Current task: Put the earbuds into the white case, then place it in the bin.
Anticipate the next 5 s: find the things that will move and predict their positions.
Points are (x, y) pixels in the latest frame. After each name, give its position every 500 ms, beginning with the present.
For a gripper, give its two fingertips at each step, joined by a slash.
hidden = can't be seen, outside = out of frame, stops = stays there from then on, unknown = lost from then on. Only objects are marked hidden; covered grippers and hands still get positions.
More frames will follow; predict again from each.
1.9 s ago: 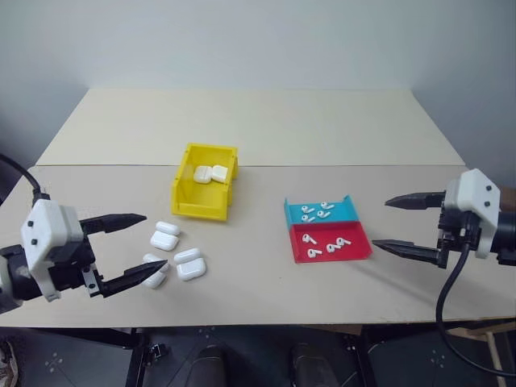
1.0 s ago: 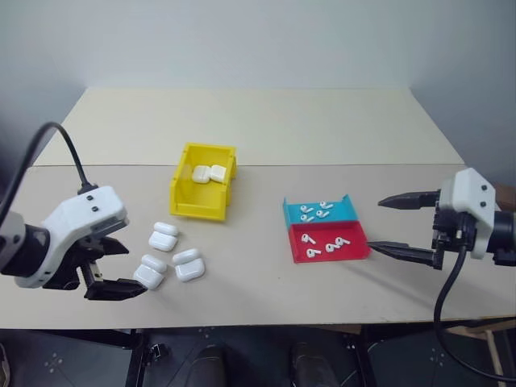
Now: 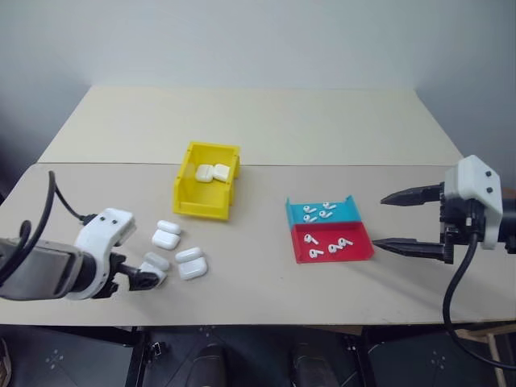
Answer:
white earbud charging case: (153, 269) (156, 267) (157, 266) (143, 236) (181, 192) (238, 207) (256, 218) (261, 225) (265, 230) (274, 209) (289, 186)
white earbud: (335, 248) (338, 249) (340, 250) (338, 249) (338, 249) (336, 248) (336, 247) (336, 247) (336, 247) (331, 193) (322, 142)
left gripper: (127, 259)/(158, 281) (145, 254)/(169, 276) (148, 254)/(168, 273) (133, 232)/(158, 249) (174, 183)/(203, 213) (238, 191)/(253, 232) (257, 200)/(268, 245) (262, 206)/(273, 252) (265, 210)/(277, 257) (276, 193)/(286, 236) (290, 177)/(302, 214)
right gripper: (381, 202)/(372, 242) (381, 206)/(374, 246) (383, 211)/(374, 252) (381, 208)/(372, 248) (362, 201)/(355, 242) (347, 222)/(345, 246) (341, 231)/(341, 248) (338, 237)/(339, 249) (336, 242)/(337, 251) (330, 187)/(328, 196) (320, 131)/(314, 142)

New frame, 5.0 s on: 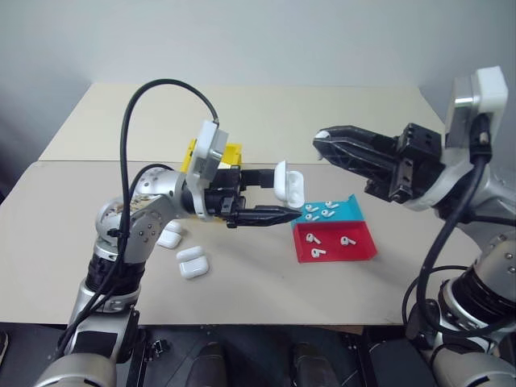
white earbud charging case: (289, 186) (291, 189) (291, 189) (286, 186) (267, 184) (262, 187) (257, 189) stops
white earbud: (322, 142) (293, 171) (298, 177) (292, 177) (274, 175) (268, 178) (263, 179) stops
left gripper: (290, 177)/(302, 214) (293, 180)/(306, 216) (293, 180)/(305, 216) (288, 177)/(300, 214) (269, 173)/(281, 211) (264, 177)/(277, 213) (259, 178)/(273, 215) stops
right gripper: (320, 131)/(314, 142) (293, 160)/(286, 172) (298, 163)/(288, 180) (314, 144)/(295, 181) (343, 144)/(330, 171) (325, 184)/(325, 198) (320, 201)/(324, 212) (318, 203)/(322, 214) stops

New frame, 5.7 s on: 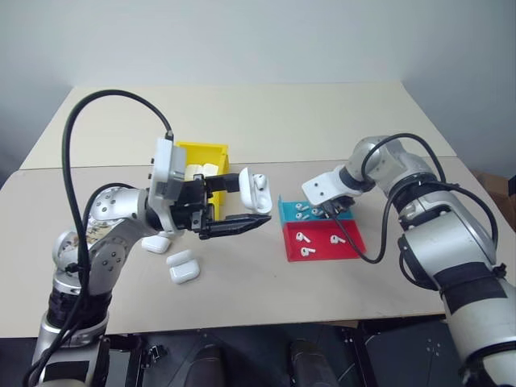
white earbud charging case: (256, 192) (253, 191) (258, 186) (270, 177) (280, 174) (284, 172) (285, 171) (288, 172) (300, 176) (307, 180) (282, 167)
white earbud: (260, 181) (258, 181) (263, 176) (277, 168) (286, 164) (290, 163) (291, 162) (293, 163) (306, 168) (313, 172) hidden
white earbud: (318, 212) (318, 207) (327, 177) (340, 148) (309, 160) (294, 171) (294, 176) (296, 180) (308, 184) (315, 187) hidden
left gripper: (257, 181)/(272, 218) (255, 180)/(270, 217) (259, 175)/(273, 213) (271, 167)/(286, 206) (281, 166)/(296, 202) (285, 165)/(300, 199) (286, 164)/(300, 198) (289, 164)/(304, 199) (302, 169)/(315, 202) (306, 170)/(320, 203) (275, 157)/(295, 186)
right gripper: (316, 207)/(322, 215) (317, 203)/(319, 210) (327, 171)/(325, 181) (341, 139)/(335, 152) (310, 152)/(302, 165) (297, 160)/(290, 179) (302, 162)/(292, 193) (305, 162)/(297, 196) (289, 156)/(286, 171) (283, 165)/(284, 168) (323, 159)/(324, 162)

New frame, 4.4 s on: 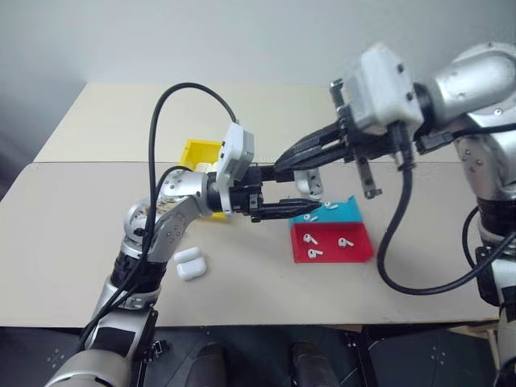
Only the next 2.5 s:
white earbud charging case: (308, 179) (290, 172) (247, 155) (201, 153) (214, 188) (215, 188)
left gripper: (310, 171)/(322, 204) (284, 161)/(302, 191) (240, 149)/(261, 171) (192, 150)/(215, 162) (179, 161)/(212, 164) (167, 141)/(198, 168)
right gripper: (274, 164)/(275, 168) (316, 161)/(316, 164) (335, 161)/(335, 164) (327, 177)/(327, 180) (326, 189)/(327, 192) (332, 195)/(333, 198)

